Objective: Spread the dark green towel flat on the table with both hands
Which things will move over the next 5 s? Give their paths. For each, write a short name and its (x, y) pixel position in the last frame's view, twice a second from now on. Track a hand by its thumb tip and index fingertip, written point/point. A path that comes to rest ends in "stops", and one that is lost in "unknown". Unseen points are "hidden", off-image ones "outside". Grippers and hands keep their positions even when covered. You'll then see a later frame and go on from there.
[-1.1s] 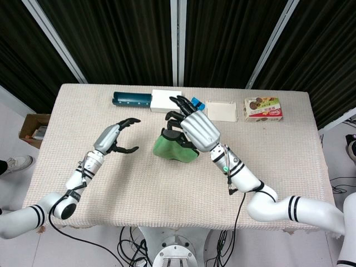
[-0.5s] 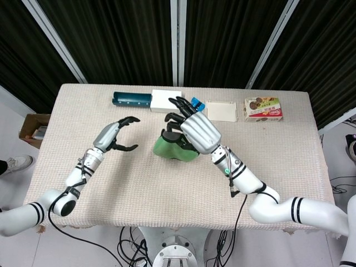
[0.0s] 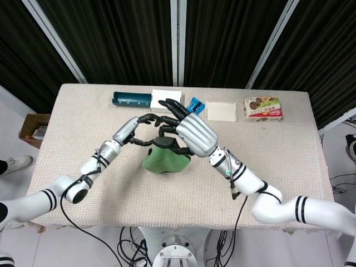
green and dark grey towel: (166, 157) (165, 154) (160, 153) (156, 145) (154, 130) (155, 128) (156, 148) (149, 160) (144, 167) (141, 172) (141, 176)
left robot hand: (152, 142)/(157, 122) (159, 162)/(165, 140) (155, 157)/(158, 140) (147, 149)/(151, 132) (132, 137)/(137, 118) (123, 136)/(128, 117) (128, 154)/(132, 138) (121, 170)/(128, 155) (116, 179)/(122, 159) (108, 190)/(117, 161) (101, 195)/(109, 161)
right robot hand: (170, 149)/(161, 135) (166, 141)/(155, 129) (156, 141)/(145, 129) (167, 134)/(158, 123) (183, 122)/(176, 109) (194, 124)/(187, 111) (200, 148)/(194, 139) (192, 168)/(185, 161) (181, 181)/(175, 175) (177, 187)/(171, 182) (174, 191)/(168, 186)

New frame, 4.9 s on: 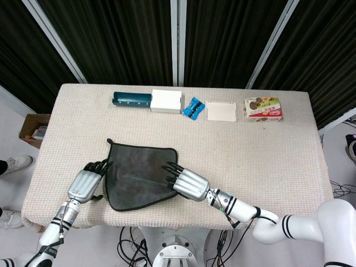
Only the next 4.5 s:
green and dark grey towel: (140, 176) (142, 179) (142, 179) (142, 179) (142, 179) (142, 179) (142, 179) (142, 179) (145, 177) (149, 173)
left robot hand: (102, 196)/(112, 162) (95, 190)/(100, 154) (92, 186)/(95, 150) (91, 188)/(94, 151) (91, 190)/(95, 154) (93, 193)/(97, 157) (94, 195)/(101, 159) (95, 196)/(101, 160) (93, 197)/(99, 161) (92, 197)/(98, 161)
right robot hand: (174, 191)/(169, 186) (174, 192)/(164, 186) (195, 165)/(180, 147) (183, 156)/(176, 142) (177, 159)/(170, 145) (177, 162)/(171, 148) (178, 164)/(171, 148) (174, 160)/(169, 148) (177, 154)/(174, 144) (182, 149)/(180, 140)

